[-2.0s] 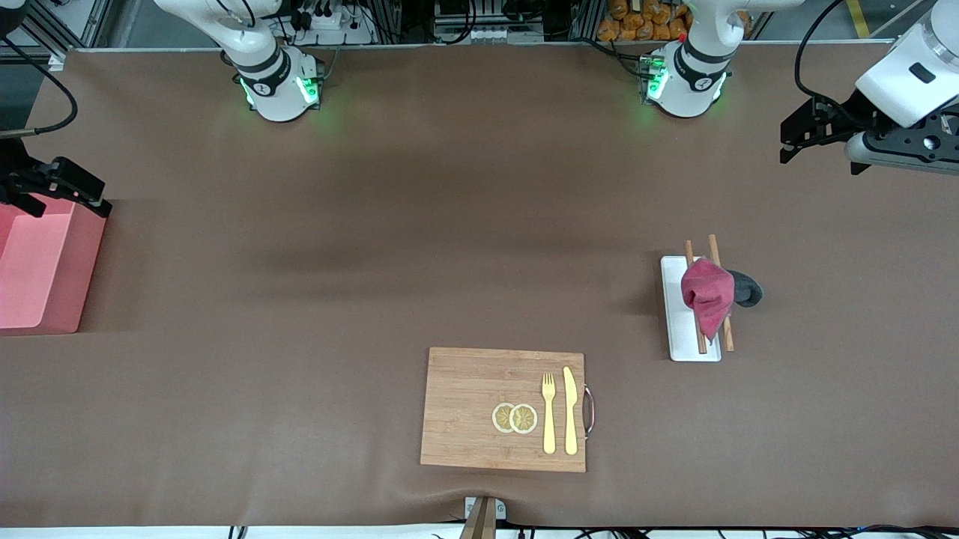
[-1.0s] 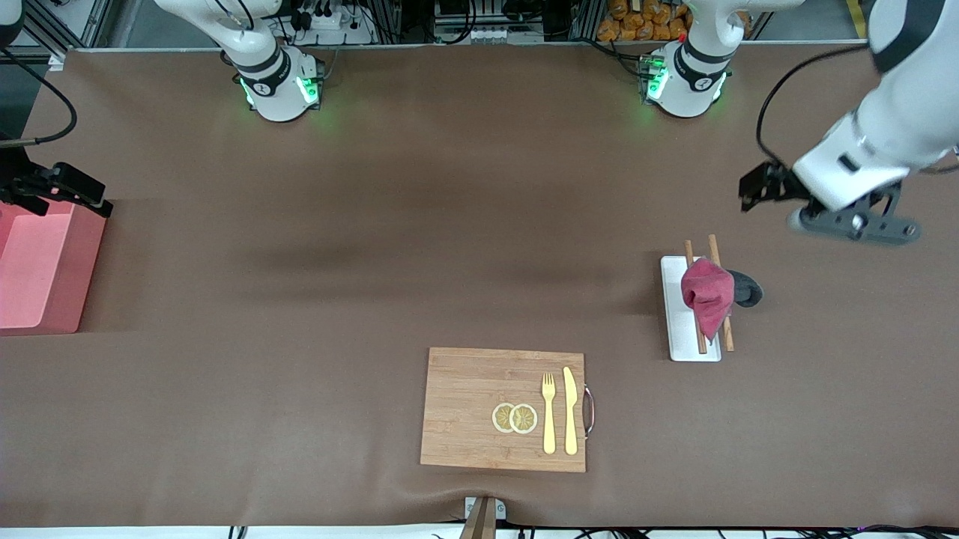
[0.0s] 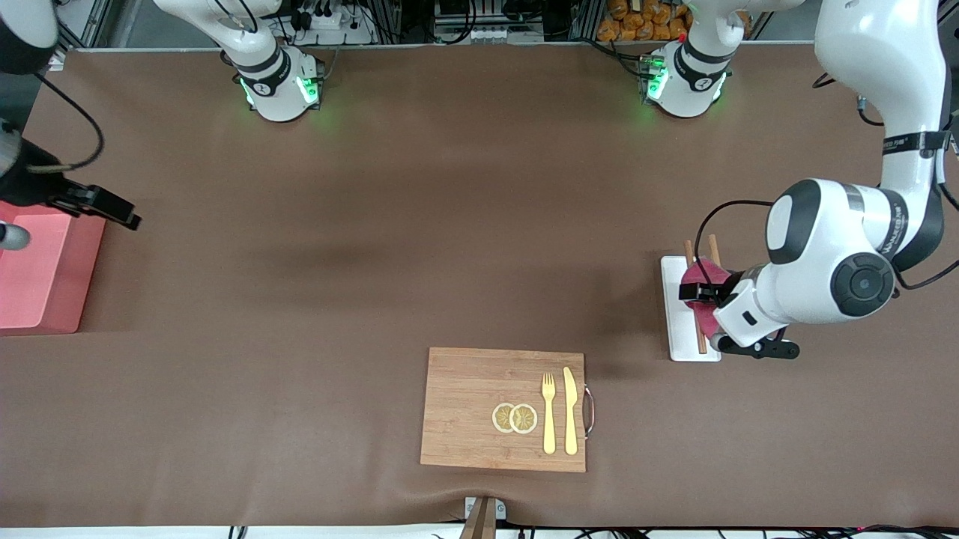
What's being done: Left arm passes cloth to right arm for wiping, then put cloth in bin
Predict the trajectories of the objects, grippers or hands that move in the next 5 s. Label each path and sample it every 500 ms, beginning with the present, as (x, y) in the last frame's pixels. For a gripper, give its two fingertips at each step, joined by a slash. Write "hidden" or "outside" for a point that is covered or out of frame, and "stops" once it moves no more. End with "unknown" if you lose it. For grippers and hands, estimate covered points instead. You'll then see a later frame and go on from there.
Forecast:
pink and grey cloth: (716, 293) (716, 293) (714, 293) (713, 293) (709, 301) (638, 285) (528, 260) (458, 247) (463, 242) (453, 243) (417, 230)
robot's left gripper: (687, 296)/(733, 300) (684, 293)/(728, 297) (696, 293)/(711, 294) (704, 293)/(705, 293) (723, 295)/(724, 295) (663, 274)/(665, 274) (539, 243)/(540, 244) (450, 232)/(451, 232) (449, 241)/(450, 241) (450, 251)/(469, 252) (541, 287)/(588, 284)
robot's right gripper: (82, 212)/(134, 224) (170, 208)/(212, 229) (218, 197)/(258, 220) (253, 190)/(286, 219) (283, 189)/(304, 233) (363, 212)/(369, 268) (433, 230)/(433, 286) (474, 218)/(477, 269) (468, 226)/(472, 250) (465, 240)/(465, 244) (412, 233)/(413, 236)

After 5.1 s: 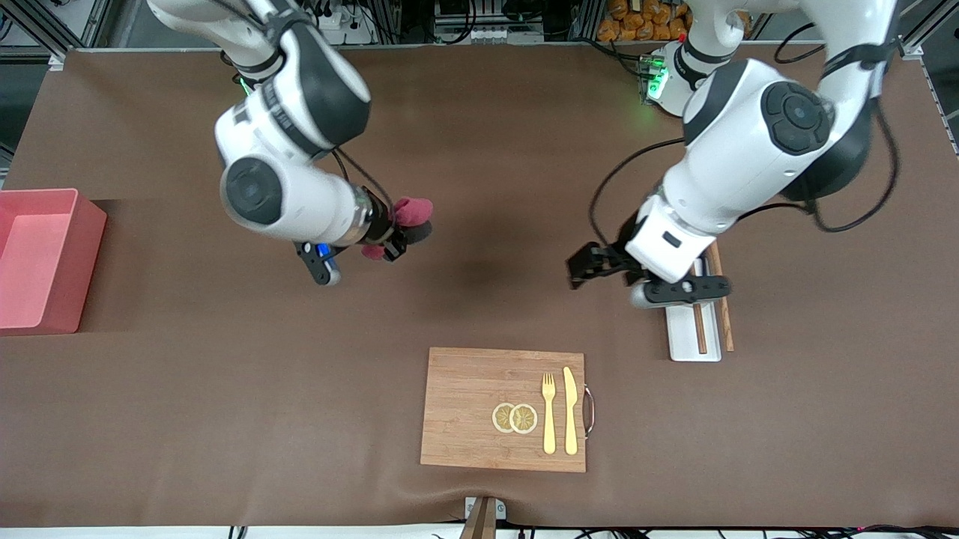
pink and grey cloth: (405, 225) (330, 242) (256, 259) (181, 275) (108, 280) (194, 292) (299, 289) (257, 285) (181, 280) (45, 265) (12, 264)
robot's left gripper: (572, 285)/(622, 281) (693, 280)/(748, 275) (775, 247)/(836, 248) (824, 190)/(892, 199) (824, 177)/(893, 189) (811, 174)/(879, 188) (813, 172)/(881, 186) (813, 172)/(882, 186) stops
robot's right gripper: (399, 228)/(401, 230) (357, 242)/(360, 245) (297, 272)/(299, 274) (181, 277)/(184, 277) (95, 272)/(98, 271) (198, 293)/(201, 293) (297, 293)/(300, 294) (325, 285)/(328, 286) (179, 281)/(182, 281) (1, 256)/(4, 255) outside

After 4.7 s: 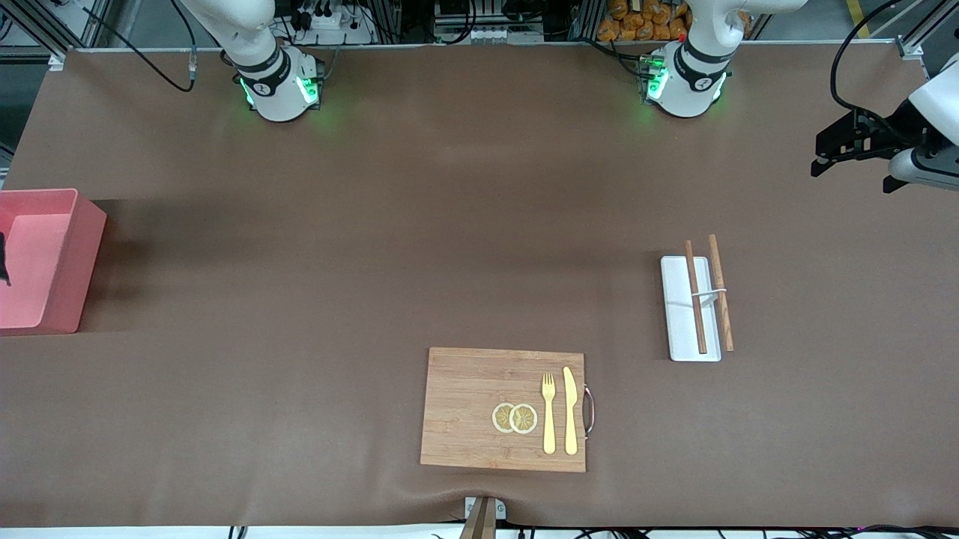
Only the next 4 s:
pink and grey cloth: (2, 260) (16, 266) (25, 272) stops
robot's right gripper: outside (8, 257)/(12, 255) outside/(26, 255) outside outside/(29, 255) (68, 257)/(120, 260) (76, 239)/(127, 245) (69, 228)/(122, 234) (61, 234)/(115, 240)

